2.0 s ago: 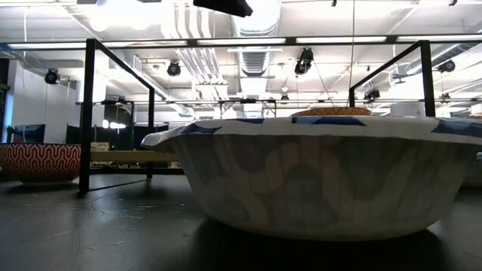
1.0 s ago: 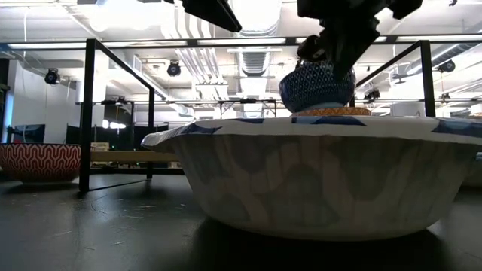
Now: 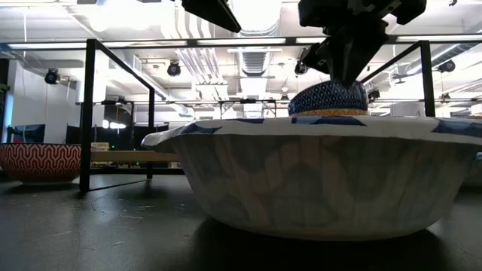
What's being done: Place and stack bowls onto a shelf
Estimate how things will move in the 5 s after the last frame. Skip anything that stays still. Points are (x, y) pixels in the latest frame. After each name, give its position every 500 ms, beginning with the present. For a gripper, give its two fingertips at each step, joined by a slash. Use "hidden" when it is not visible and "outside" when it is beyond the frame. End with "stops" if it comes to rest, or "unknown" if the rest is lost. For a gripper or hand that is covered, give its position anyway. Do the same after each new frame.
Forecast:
red patterned bowl: (40, 163) (40, 163) (40, 163) (40, 163) (40, 163) (40, 163) (40, 163) (40, 163) (38, 161) (40, 146) (85, 89)
left gripper: (240, 30)/(234, 32) (250, 16)/(246, 18) (197, 25)/(193, 26) (145, 34)/(140, 34) (97, 43)/(97, 43) (57, 59)/(61, 58) (45, 100)/(52, 97) (33, 142)/(43, 137) (28, 162)/(39, 156) (42, 140)/(50, 135) (92, 83)/(93, 78)
right gripper: (347, 90)/(337, 87) (319, 47)/(317, 43) (322, 49)/(319, 45) (324, 50)/(321, 47) (328, 53)/(325, 50) (331, 57)/(328, 54) (332, 59)/(329, 56) (333, 62)/(330, 59) stops

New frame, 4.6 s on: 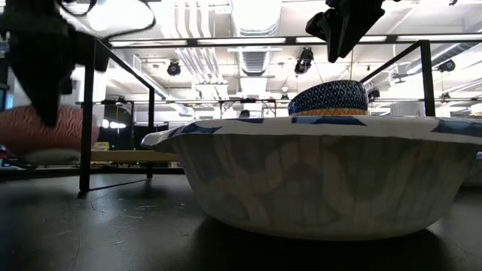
red patterned bowl: (45, 135) (95, 78) (137, 39) (167, 28) (202, 30) (239, 35) (264, 33) (272, 20) (280, 7) (290, 2) (297, 0)
left gripper: (50, 127)/(57, 122) (102, 72)/(102, 67) (146, 36)/(140, 32) (174, 28)/(169, 24) (206, 28)/(200, 26) (239, 30)/(231, 29) (256, 27)/(247, 27) (250, 15)/(242, 17) (244, 2)/(236, 6) outside outside
right gripper: (332, 63)/(329, 60) (333, 63)/(330, 60) (334, 63)/(331, 60) (334, 63)/(331, 60) (331, 57)/(328, 54) (327, 49)/(323, 46) (325, 44)/(321, 41) outside outside outside outside

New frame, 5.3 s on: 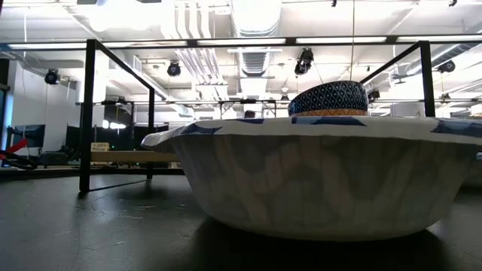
red patterned bowl: hidden hidden hidden (294, 0) (291, 0) (287, 0) (289, 0) (293, 0) (290, 0) (285, 0) (285, 0)

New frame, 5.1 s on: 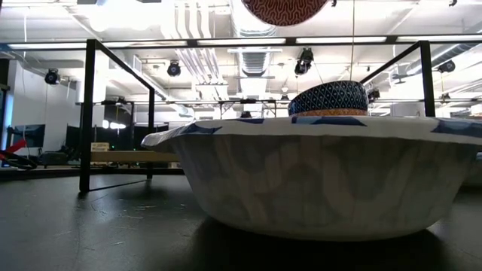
red patterned bowl: (284, 0) (305, 0) (300, 11) (311, 62) (321, 79) (327, 83) (329, 88) (330, 92) stops
left gripper: outside (254, 0)/(249, 2) (248, 9)/(243, 14) (246, 10)/(242, 15) (245, 11)/(241, 16) (243, 12)/(239, 16) (242, 12)/(238, 17) (241, 13)/(236, 18) (241, 12)/(236, 18) (230, 5)/(226, 20) (186, 4)/(202, 24)
right gripper: outside outside outside (316, 75)/(315, 70) (323, 71)/(321, 67) (330, 79)/(327, 74) (331, 83)/(328, 77) (332, 86)/(328, 79) (342, 45)/(338, 43) (394, 33)/(388, 31) (443, 42)/(436, 40)

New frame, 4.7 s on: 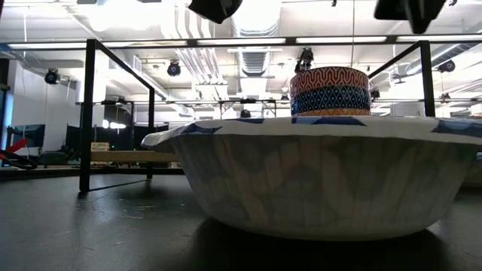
black-and-white patterned bowl: hidden hidden hidden hidden hidden hidden hidden hidden (393, 23) (332, 24) (334, 60)
left gripper: (224, 0)/(220, 23) (162, 6)/(190, 25) (107, 12)/(158, 27) (79, 16)/(136, 29) (75, 13)/(132, 25) (74, 12)/(131, 23) (82, 8)/(140, 18) (86, 6)/(144, 17) (93, 8)/(148, 22) (84, 10)/(140, 25) (76, 18)/(135, 35)
right gripper: (420, 33)/(413, 31) (459, 47)/(451, 47) outside outside outside outside outside outside outside (319, 0)/(321, 0) (321, 53)/(322, 49)

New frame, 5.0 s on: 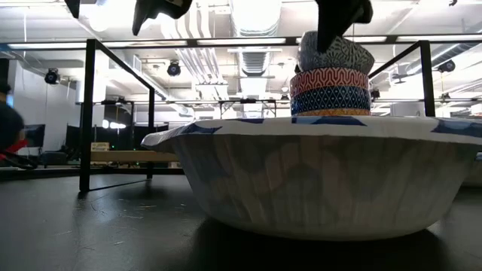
black-and-white patterned bowl: (334, 60) (334, 67) (332, 72) (333, 76) (332, 82) stops
left gripper: (76, 18)/(135, 35) (88, 20)/(146, 35) (110, 22)/(161, 35) (123, 23)/(171, 36) (132, 17)/(178, 32) (93, 4)/(137, 30) (45, 0)/(87, 32) outside outside outside outside
right gripper: (321, 53)/(322, 49) (324, 60)/(325, 56) (329, 62)/(328, 57) (330, 50)/(327, 45) (317, 21)/(314, 16) (319, 20)/(315, 16) (323, 27)/(320, 22) (324, 27)/(320, 22) stops

